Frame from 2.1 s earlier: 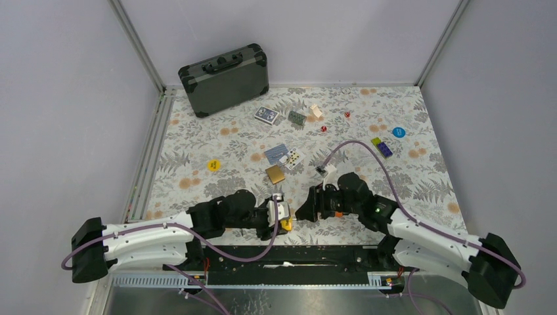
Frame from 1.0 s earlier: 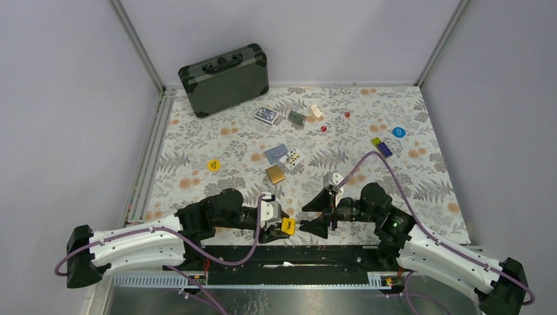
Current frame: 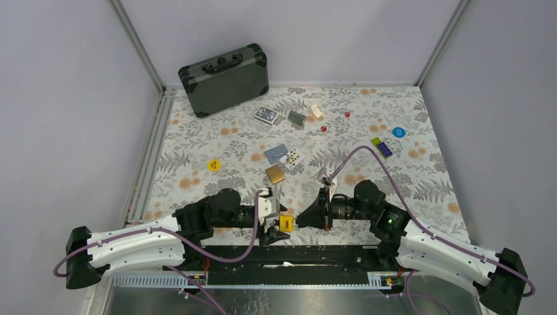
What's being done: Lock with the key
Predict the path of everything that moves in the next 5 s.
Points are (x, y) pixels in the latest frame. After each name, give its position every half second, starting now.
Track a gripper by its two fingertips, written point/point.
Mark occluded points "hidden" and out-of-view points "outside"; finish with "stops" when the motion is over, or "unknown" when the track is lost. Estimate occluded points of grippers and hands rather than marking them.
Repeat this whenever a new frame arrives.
robot's left gripper: (287, 211)/(290, 236) (289, 209)/(291, 235) (291, 213)/(292, 231) (293, 216)/(294, 231) (294, 221)/(295, 230) (289, 219)/(289, 229) (289, 218)/(290, 228) (291, 219)/(291, 228) (290, 223)/(291, 232) (290, 223)/(291, 231) (291, 217)/(292, 227)

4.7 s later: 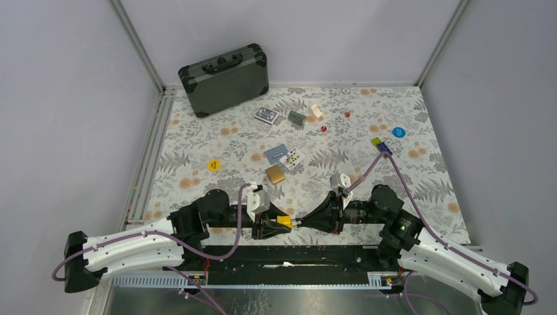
yellow padlock: (285, 222) (285, 217) (285, 218) (283, 219) (280, 223) (275, 229) (274, 232) (283, 227) (288, 225) (293, 228) (294, 228)
robot's left gripper: (290, 220)/(291, 230) (291, 216)/(291, 226) (291, 217)/(291, 227) (290, 217)/(290, 227) (288, 221)/(288, 230) (283, 229)/(283, 238) (279, 233)/(279, 242) (286, 224)/(287, 233) (289, 219)/(290, 228) (279, 202)/(281, 222) (288, 214)/(289, 228)
robot's right gripper: (301, 222)/(301, 220) (301, 216)/(301, 214) (300, 218)/(300, 216) (297, 219)/(297, 217) (294, 223)/(293, 221) (284, 231)/(284, 229) (281, 234)/(281, 233) (281, 236)/(281, 233) (286, 230)/(286, 228) (298, 232)/(298, 231) (299, 233)/(299, 231)

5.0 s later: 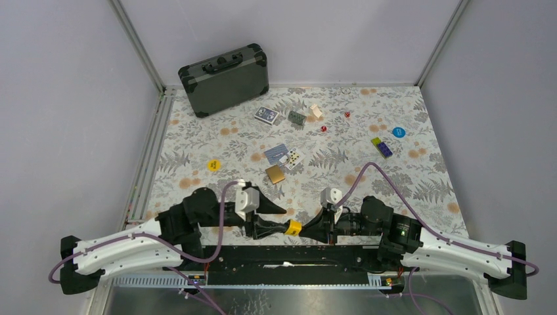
yellow padlock: (294, 228) (296, 226) (297, 226) (297, 226) (298, 225) (299, 224) (300, 218) (303, 211) (313, 205) (317, 207) (318, 207)
black-headed key: (280, 226) (283, 224) (283, 224) (284, 225) (284, 225) (283, 225) (283, 217) (292, 208) (308, 198) (316, 193) (316, 193)
robot's left gripper: (287, 212)/(288, 227) (289, 219)/(289, 228) (288, 220)/(288, 227) (288, 221)/(288, 225) (288, 222)/(288, 223) (281, 221)/(282, 221) (271, 208)/(271, 209) (245, 197)/(245, 197) (233, 205)/(240, 203) (223, 201)/(247, 195) (217, 194)/(241, 188)
robot's right gripper: (299, 233)/(299, 231) (300, 231)/(300, 229) (300, 231)/(300, 229) (300, 231)/(300, 229) (301, 230)/(301, 228) (303, 229)/(303, 227) (303, 223)/(303, 221) (306, 220)/(307, 219) (314, 207)/(322, 206) (316, 202)/(333, 201) (318, 191)/(341, 195)

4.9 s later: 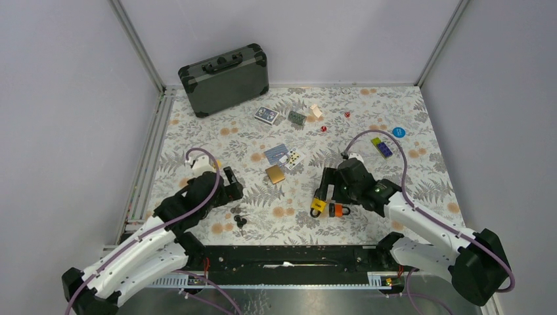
brass padlock: (276, 176) (276, 176) (276, 176) (276, 176) (276, 176) (276, 176) (276, 176) (276, 176) (275, 176) (273, 177) (264, 182)
robot's left gripper: (217, 194)/(241, 186) (215, 194)/(241, 188) (214, 190)/(241, 185) (226, 185)/(252, 181) (245, 181)/(270, 177) (261, 176)/(286, 171) (261, 173)/(285, 169) (259, 174)/(282, 170) (265, 173)/(280, 170) (265, 174)/(277, 172) (256, 180)/(268, 178)
robot's right gripper: (318, 194)/(340, 197) (320, 188)/(343, 193) (323, 189)/(347, 192) (327, 192)/(351, 193) (327, 192)/(351, 193) (327, 192)/(351, 193) (328, 193)/(351, 194) (328, 194)/(351, 194) (328, 194)/(351, 195) (328, 193)/(351, 194) (320, 185)/(340, 183)

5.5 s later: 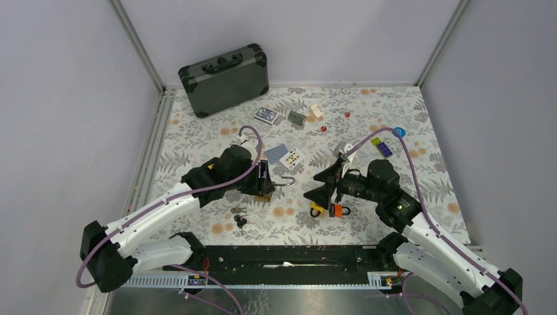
brass padlock: (271, 189) (277, 195) (280, 198) (281, 197) (284, 192) (293, 191) (289, 190) (291, 190) (289, 196) (287, 202) (286, 202)
robot's left gripper: (262, 186)/(274, 188) (275, 190)/(286, 194) (276, 194)/(286, 198) (275, 193)/(286, 197) (275, 190)/(290, 198) (269, 179)/(281, 194) (275, 176)/(284, 193) (292, 186)/(293, 192) (291, 196)/(291, 200) (285, 202)/(286, 205) (285, 202)/(286, 205)
robot's right gripper: (304, 193)/(313, 177) (302, 205)/(302, 182) (296, 200)/(297, 188) (297, 196)/(297, 194) (298, 190)/(299, 188) (299, 186)/(300, 185) (299, 182)/(300, 180) (304, 179)/(304, 178) (305, 187)/(309, 171) (309, 198)/(315, 176) (304, 194)/(308, 182)

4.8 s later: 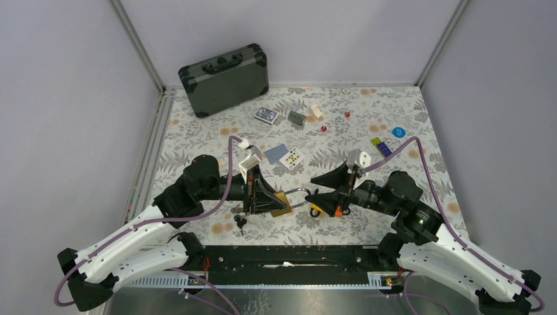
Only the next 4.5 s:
robot's right gripper: (304, 196)/(310, 180) (305, 191)/(307, 185) (305, 193)/(305, 190) (302, 194)/(302, 192) (299, 195)/(299, 193) (302, 205)/(306, 192) (301, 194)/(308, 180) (296, 190)/(302, 178) stops

